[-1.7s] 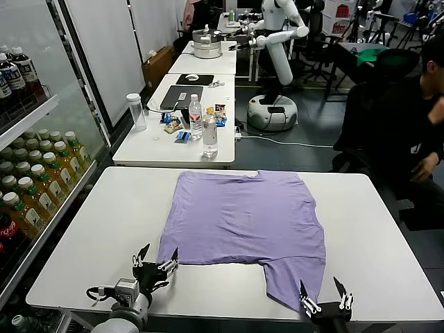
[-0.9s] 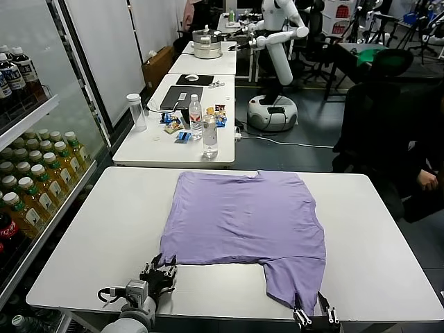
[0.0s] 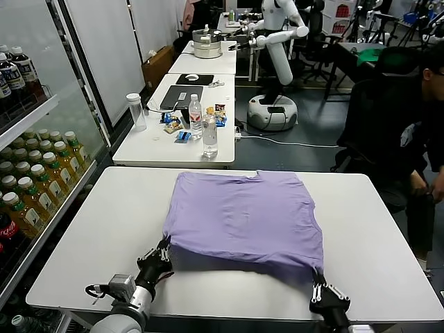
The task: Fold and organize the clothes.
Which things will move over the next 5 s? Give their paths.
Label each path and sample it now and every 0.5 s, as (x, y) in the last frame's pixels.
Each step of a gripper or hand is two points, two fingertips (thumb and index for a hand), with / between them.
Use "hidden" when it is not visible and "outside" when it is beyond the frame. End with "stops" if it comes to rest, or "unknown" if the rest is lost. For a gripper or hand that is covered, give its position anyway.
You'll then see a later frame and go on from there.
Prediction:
purple T-shirt: (246, 220) (245, 215) (244, 209) (243, 206) (244, 206) (244, 207) (245, 212) (246, 225) (247, 238) (247, 244) (247, 244)
hand on the left: (425, 187)/(423, 194) (420, 188)/(417, 195) (415, 190)/(412, 197) (413, 191)/(411, 198) (414, 190)/(412, 198) (411, 190)/(409, 198) (409, 188)/(406, 196) (402, 181)/(399, 189) (395, 174)/(392, 181) stops
hand on the right: (432, 190)/(434, 200) (430, 191)/(433, 201) (429, 193)/(433, 202) (427, 194)/(432, 202) (427, 193)/(431, 202) (427, 193)/(430, 203) (424, 191)/(429, 202) (418, 188)/(423, 198) (412, 184)/(418, 194) (414, 182)/(419, 191) (417, 181)/(421, 191)
robot's left gripper: (169, 236)/(171, 236) (174, 221)/(176, 221) (179, 213)/(181, 213) (169, 213)/(180, 213) (163, 221)/(187, 222) (167, 224)/(182, 225) (175, 228)/(177, 228) (175, 239)/(177, 239) (166, 262)/(169, 262) (147, 256)/(164, 257) (143, 224)/(170, 224)
robot's right gripper: (320, 255)/(317, 255) (319, 216)/(316, 217) (306, 204)/(304, 204) (314, 206)/(298, 209) (335, 225)/(308, 227) (325, 234)/(305, 235) (316, 236)/(311, 236) (321, 251)/(319, 251) (334, 277)/(331, 277) (348, 257)/(326, 260) (332, 214)/(304, 217)

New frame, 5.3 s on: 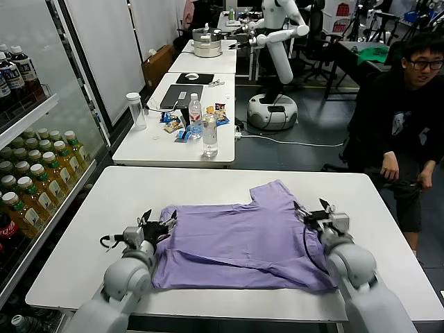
purple T-shirt: (247, 244) (246, 244) (245, 245) (243, 245) (245, 246) (247, 248) (248, 258) (249, 259) (249, 258) (243, 256) (232, 252)
hand on the left: (398, 173)/(394, 180) (398, 173)/(394, 181) (398, 173)/(395, 181) (398, 173)/(395, 182) (402, 175)/(398, 183) (406, 176)/(402, 184) (398, 173)/(395, 182) (397, 174)/(394, 182) (402, 176)/(398, 184) stops
robot's left gripper: (150, 212)/(176, 212) (154, 209)/(178, 209) (169, 214)/(180, 214) (175, 211)/(177, 211) (173, 208)/(175, 208) (171, 219)/(172, 220) (167, 231)/(174, 232) (158, 239)/(182, 241) (164, 252)/(182, 251) (163, 249)/(166, 248) (115, 214)/(117, 214)
robot's right gripper: (314, 196)/(289, 198) (298, 185)/(275, 187) (288, 191)/(275, 191) (282, 191)/(280, 191) (298, 186)/(296, 186) (318, 208)/(316, 208) (322, 225)/(313, 225) (340, 233)/(313, 234) (345, 239)/(315, 240) stops

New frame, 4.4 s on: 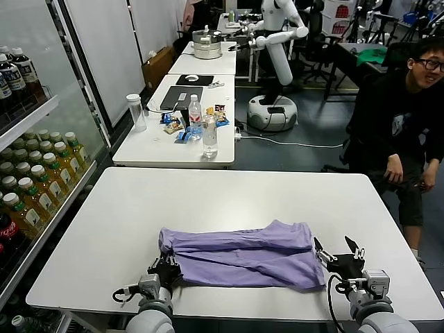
purple T-shirt: (245, 257) (234, 253) (224, 249) (216, 247) (219, 250) (219, 250) (219, 250) (214, 248) (177, 234) (113, 210) (156, 220)
hand on the left: (402, 176)/(399, 184) (403, 175)/(399, 184) (403, 175)/(399, 183) (404, 175)/(400, 183) (404, 176)/(401, 184) (407, 177)/(402, 185) (406, 177)/(402, 185) (405, 177)/(401, 185) (406, 177)/(402, 185) (424, 179)/(420, 187) (434, 182)/(429, 190)
hand on the right: (420, 185)/(424, 191) (420, 185)/(424, 193) (421, 186)/(425, 194) (422, 186)/(425, 195) (427, 187)/(426, 196) (428, 189)/(427, 197) (428, 189)/(427, 197) (428, 189)/(428, 197) (425, 187)/(427, 195) (432, 182)/(437, 186) outside
robot's left gripper: (166, 252)/(172, 252) (119, 220)/(122, 220) (160, 208)/(162, 208) (217, 218)/(219, 217) (227, 226)/(241, 225) (180, 226)/(205, 227) (175, 237)/(196, 239) (185, 238)/(191, 237) (153, 216)/(154, 215) (102, 175)/(103, 174) (186, 207)/(188, 207)
robot's right gripper: (345, 238)/(314, 240) (347, 236)/(316, 237) (347, 238)/(316, 239) (349, 235)/(318, 237) (349, 234)/(319, 236) (348, 234)/(317, 235) (349, 234)/(318, 235) (347, 233)/(316, 234) (347, 232)/(316, 233) (342, 231)/(311, 232) (346, 229)/(314, 230)

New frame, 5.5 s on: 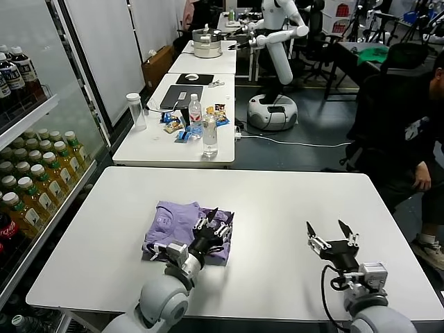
purple T-shirt: (188, 233) (189, 233) (189, 233) (203, 226) (241, 215) (263, 212) stops
robot's left gripper: (215, 210)/(231, 215) (157, 202)/(184, 204) (116, 205)/(146, 202) (109, 207)/(139, 203) (113, 208)/(142, 205) (128, 211)/(156, 209) (145, 215)/(173, 215) (150, 219)/(179, 220) (147, 221)/(177, 223) (143, 226)/(173, 228) (143, 227)/(174, 230)
robot's right gripper: (336, 223)/(305, 225) (272, 219)/(246, 221) (238, 222)/(214, 226) (235, 222)/(223, 224) (273, 205)/(271, 206) (313, 192)/(297, 196) (342, 208)/(314, 213) (348, 224)/(317, 229) (349, 227)/(317, 232) (350, 224)/(317, 228) (353, 223)/(320, 226)

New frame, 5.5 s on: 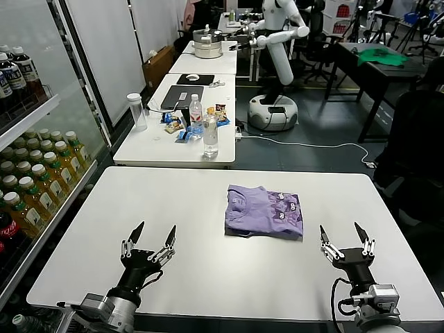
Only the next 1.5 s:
robot's right gripper: (354, 225)/(320, 228) (356, 225)/(321, 227) (359, 224)/(324, 226) (368, 222)/(332, 222)

